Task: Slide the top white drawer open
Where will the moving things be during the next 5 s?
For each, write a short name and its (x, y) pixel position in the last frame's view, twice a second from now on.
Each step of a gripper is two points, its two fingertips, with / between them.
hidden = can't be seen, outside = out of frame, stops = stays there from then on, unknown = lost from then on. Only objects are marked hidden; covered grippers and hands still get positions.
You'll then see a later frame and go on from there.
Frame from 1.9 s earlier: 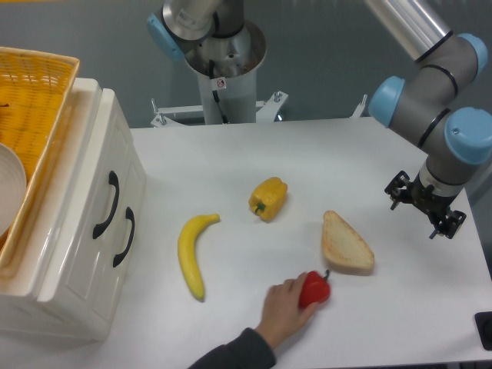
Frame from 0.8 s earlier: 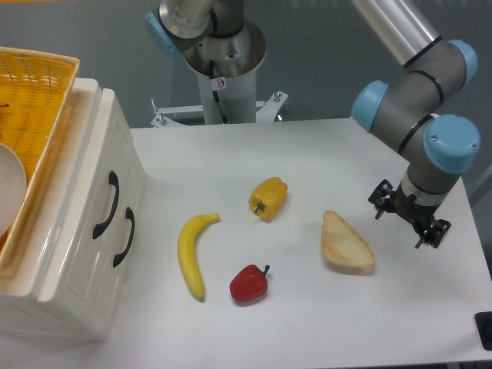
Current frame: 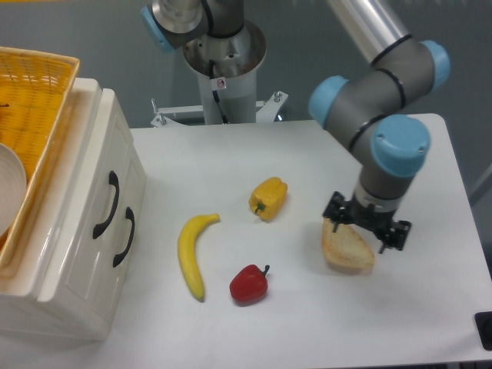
gripper: (381, 247)/(338, 228) (333, 239)/(289, 226) (290, 216)/(244, 205) (231, 216)/(184, 207) (203, 211)/(154, 204) (173, 209)/(124, 200) (161, 211)/(113, 202) (157, 211)/(109, 201) (158, 211)/(111, 201) (156, 212)/(109, 202) (157, 215)/(110, 206)

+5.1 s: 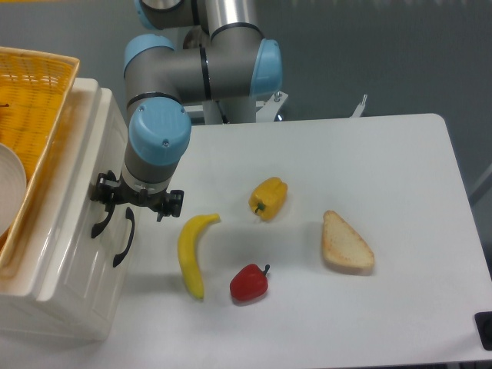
white drawer with black handle: (37, 200) (39, 200) (42, 201) (48, 202) (52, 203) (57, 204) (67, 205) (80, 207) (94, 209) (101, 210) (106, 211)
gripper: (157, 215)/(111, 206) (163, 216)/(117, 206) (163, 216)/(116, 206) (171, 218)/(125, 209) (174, 219)/(128, 209) (177, 219)/(131, 210) (188, 220)/(141, 211) (201, 223)/(154, 214) (217, 225)/(170, 217) (223, 225)/(177, 218) (228, 225)/(182, 218)

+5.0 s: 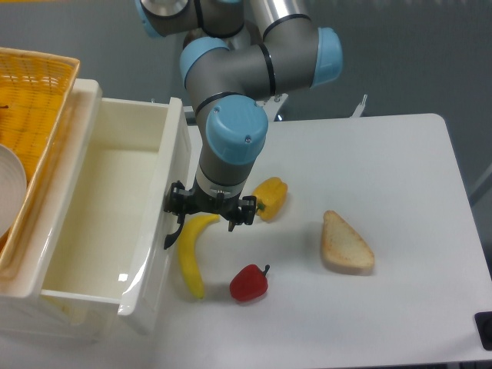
white drawer with black handle: (106, 211) (111, 211) (116, 212) (121, 212) (125, 213) (126, 213) stops
gripper: (228, 225)/(182, 218) (233, 226)/(186, 219) (238, 226)/(192, 219) (243, 226)/(197, 220) (247, 226)/(201, 220) (246, 227)/(200, 221) (246, 228)/(200, 221) (248, 229)/(202, 221) stops

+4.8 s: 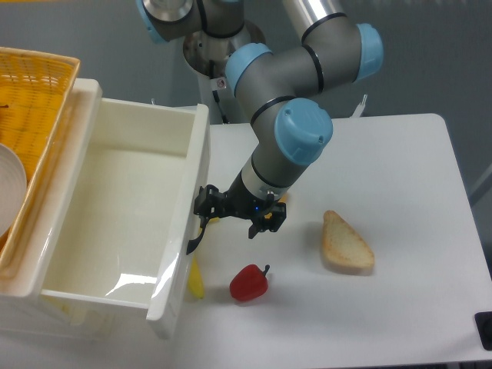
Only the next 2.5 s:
gripper: (247, 233)/(203, 223) (258, 231)/(213, 220) (284, 236)/(241, 214) (323, 242)/(281, 219) (371, 251)/(333, 226) (398, 252)/(361, 225)

